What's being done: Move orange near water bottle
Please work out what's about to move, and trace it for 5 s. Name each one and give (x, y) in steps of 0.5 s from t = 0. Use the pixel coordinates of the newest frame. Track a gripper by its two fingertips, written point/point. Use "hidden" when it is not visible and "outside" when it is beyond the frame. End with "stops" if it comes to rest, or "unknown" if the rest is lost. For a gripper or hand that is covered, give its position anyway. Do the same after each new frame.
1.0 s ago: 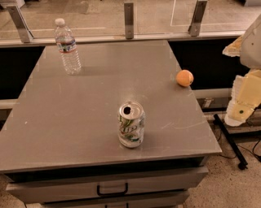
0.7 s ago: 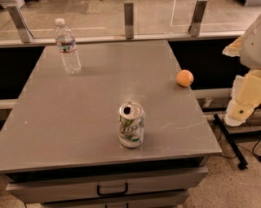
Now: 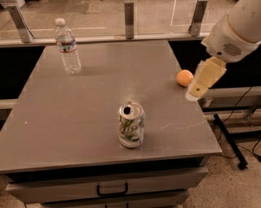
orange: (185, 78) (185, 78) (185, 78) (185, 78) (185, 78) (185, 78) (185, 77) (176, 66) (168, 55) (140, 54) (113, 54)
robot gripper: (190, 98)/(202, 42) (169, 90)/(191, 45) (164, 90)/(186, 50) (165, 90)/(184, 54) (168, 92)/(186, 57) (175, 90)/(188, 63) (181, 86)/(188, 71) (174, 76)/(179, 60) (166, 65)/(171, 49) (140, 65)/(144, 49) (114, 65)/(117, 48)

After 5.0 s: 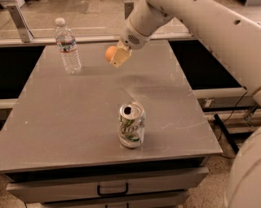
orange: (113, 54) (110, 56) (106, 57) (102, 58) (98, 59) (96, 60) (92, 61) (89, 62) (86, 64) (85, 67) (83, 69)
robot gripper: (114, 65)/(117, 48) (109, 67)/(113, 50) (105, 68)/(109, 52) (100, 69)/(105, 53) (96, 70)/(102, 53) (94, 71)/(99, 55) (90, 72)/(96, 56) (87, 73)/(93, 57) (84, 74)/(90, 58) (83, 77)/(88, 61) (81, 79)/(86, 63)

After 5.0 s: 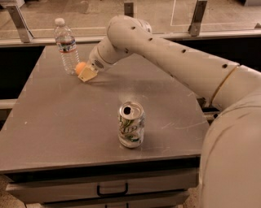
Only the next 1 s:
robot gripper: (81, 79)/(86, 63) (80, 81)/(88, 61) (76, 86)/(92, 54)

